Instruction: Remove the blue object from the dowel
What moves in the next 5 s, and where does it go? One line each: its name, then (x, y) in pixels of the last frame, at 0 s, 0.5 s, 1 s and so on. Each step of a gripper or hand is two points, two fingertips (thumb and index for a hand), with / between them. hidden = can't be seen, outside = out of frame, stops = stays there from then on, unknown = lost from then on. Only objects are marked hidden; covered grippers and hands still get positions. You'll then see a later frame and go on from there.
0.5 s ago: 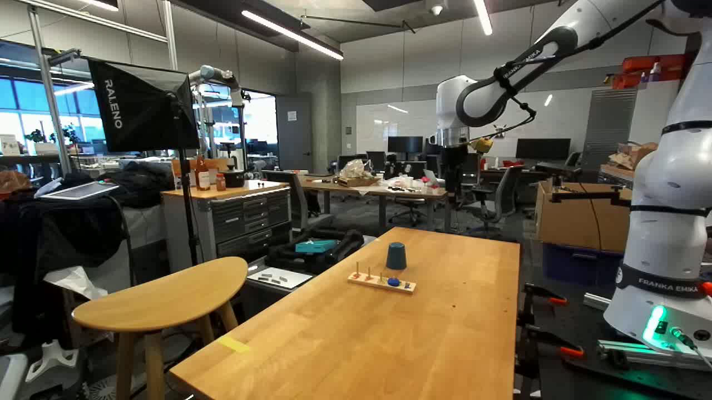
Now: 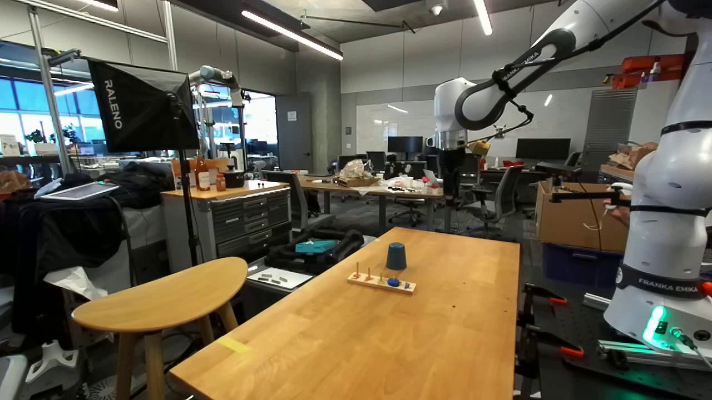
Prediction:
blue disc: (393, 282) (393, 282) (393, 282) (393, 282) (393, 282) (392, 282) (391, 282) (390, 283) (388, 283) (379, 269) (382, 259)
human hand: (614, 201)/(606, 204) (599, 204)/(591, 208) (584, 206)/(575, 212) (572, 209)/(563, 215) (571, 211)/(562, 219) (573, 209)/(564, 217) (574, 209)/(565, 217) (573, 210)/(564, 217) (576, 204)/(567, 209) (582, 204)/(573, 210) (579, 213)/(570, 219)
gripper: (455, 197)/(451, 206) (428, 236)/(426, 247) (401, 258)/(397, 270) (396, 266)/(389, 278) (395, 274)/(388, 286) (393, 281)/(389, 288) (395, 277)/(387, 290) (393, 282)/(387, 290) (390, 282)/(386, 287) (382, 272)/(378, 277) (384, 254)/(379, 258)

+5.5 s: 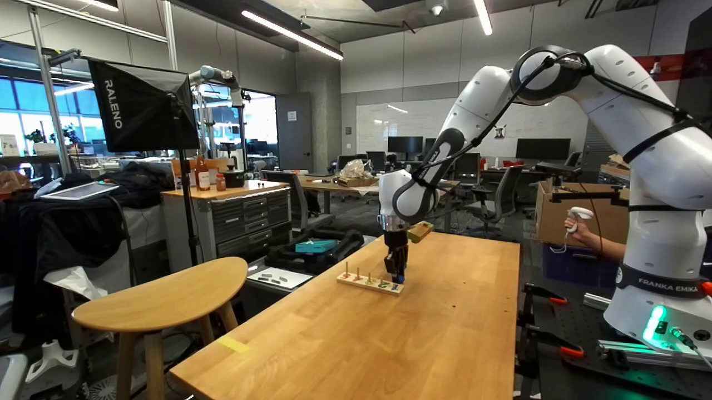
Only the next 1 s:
human hand: (574, 214)/(565, 221) (597, 171)/(589, 177) (614, 167)/(605, 173)
gripper: (401, 276)/(396, 282) (388, 261)/(379, 271) (385, 216)/(376, 224)

